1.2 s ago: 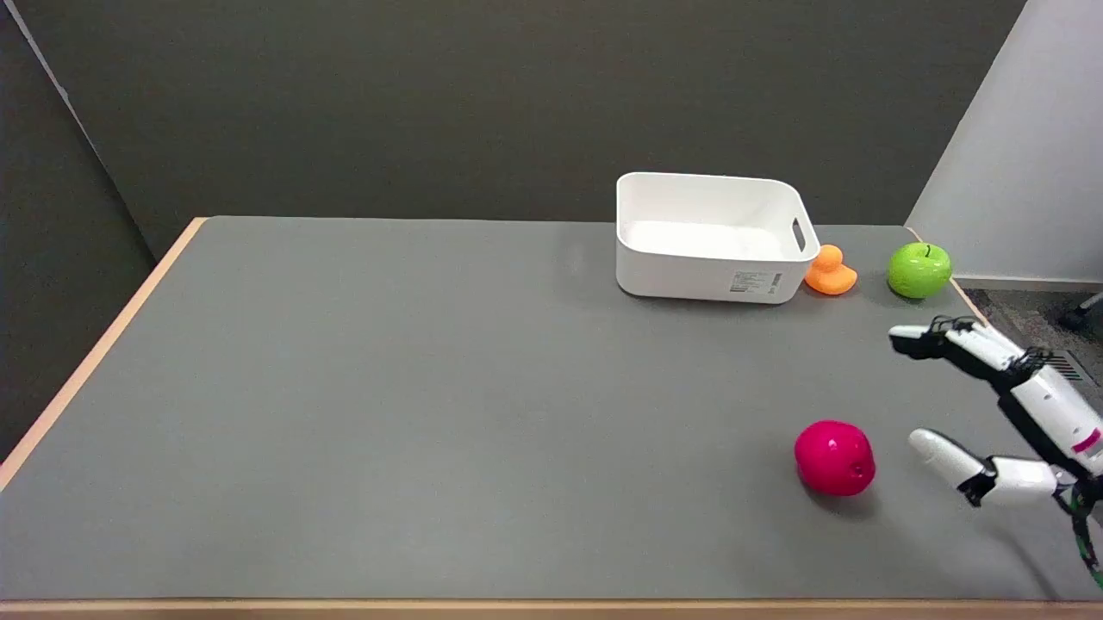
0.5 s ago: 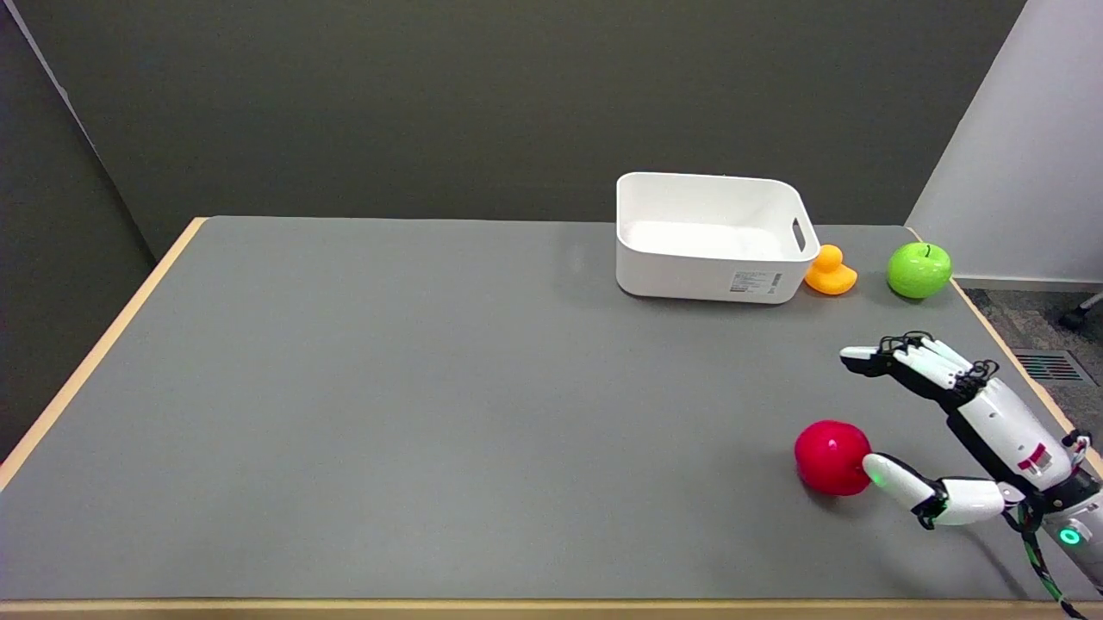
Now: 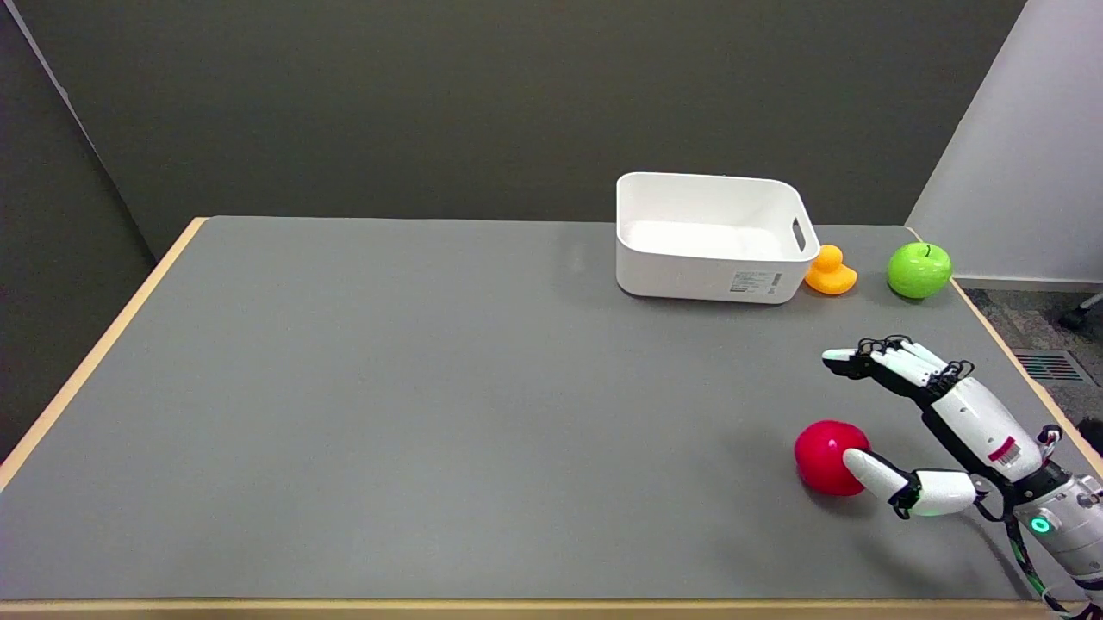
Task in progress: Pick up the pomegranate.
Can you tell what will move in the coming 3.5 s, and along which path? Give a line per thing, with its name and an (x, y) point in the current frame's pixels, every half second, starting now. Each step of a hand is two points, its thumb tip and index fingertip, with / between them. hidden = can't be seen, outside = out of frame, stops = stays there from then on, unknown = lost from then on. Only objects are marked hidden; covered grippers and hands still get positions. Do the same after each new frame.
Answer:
red pomegranate: (834, 458) (834, 458) (834, 458) (835, 456) (833, 456) (830, 432) (826, 338) (820, 257)
white and black robot hand: (844, 455)/(824, 355) (838, 453)/(817, 362) (829, 470)/(808, 381) (824, 479)/(804, 400) (814, 487)/(808, 412) (804, 468)/(815, 391) (798, 374)/(814, 298) (791, 293)/(810, 217)

